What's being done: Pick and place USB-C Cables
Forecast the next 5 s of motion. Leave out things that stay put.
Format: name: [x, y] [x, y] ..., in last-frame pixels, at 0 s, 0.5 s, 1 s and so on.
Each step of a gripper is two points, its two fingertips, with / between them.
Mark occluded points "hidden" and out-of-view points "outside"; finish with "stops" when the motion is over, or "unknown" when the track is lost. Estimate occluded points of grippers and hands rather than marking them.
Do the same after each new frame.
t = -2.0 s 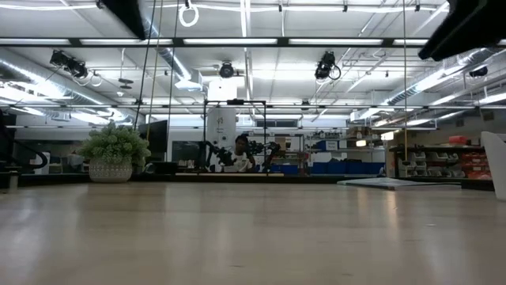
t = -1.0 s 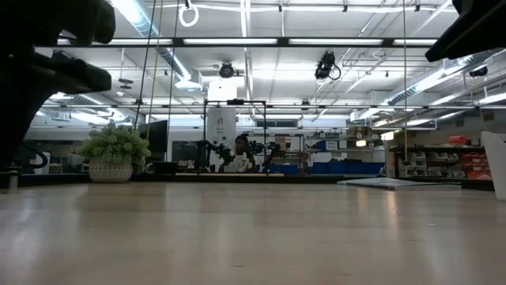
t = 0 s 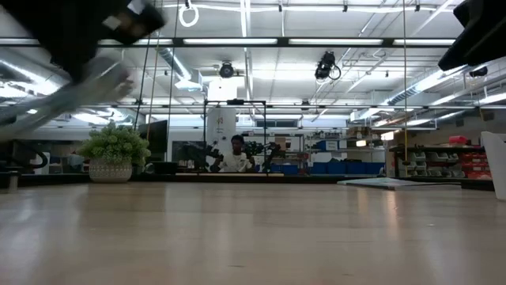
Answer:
robot's left gripper: [85, 82]/[83, 82] outside outside outside outside outside outside outside outside outside outside
robot's right gripper: [467, 65]/[442, 70] [427, 9]/[405, 21] outside outside outside [438, 63]/[437, 64] outside outside outside outside outside

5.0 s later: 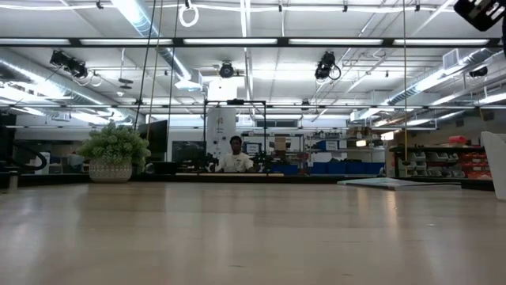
robot's left gripper: outside [214, 11]/[209, 0] outside outside [112, 4]/[112, 3] [114, 7]/[113, 7] [114, 18]/[114, 18] [111, 21]/[111, 20] [113, 24]/[113, 24] [114, 25]/[113, 25] [122, 70]/[122, 70]
robot's right gripper: outside [494, 7]/[481, 18] outside outside outside outside [388, 17]/[388, 17] [405, 7]/[405, 7] [416, 7]/[416, 7] [414, 23]/[414, 23] [407, 37]/[407, 37]

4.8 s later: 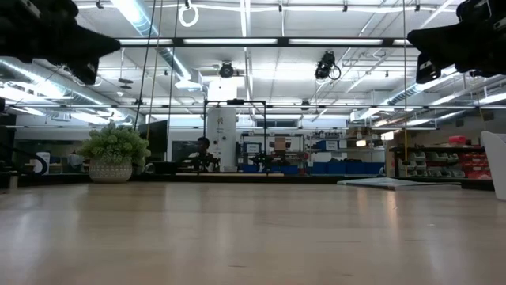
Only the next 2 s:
robot's left gripper: [117, 44]/[117, 44] [126, 69]/[126, 69] [128, 84]/[128, 84] [130, 82]/[129, 81] [130, 80]/[129, 79]
robot's right gripper: [410, 36]/[409, 36] [402, 42]/[401, 42] stops

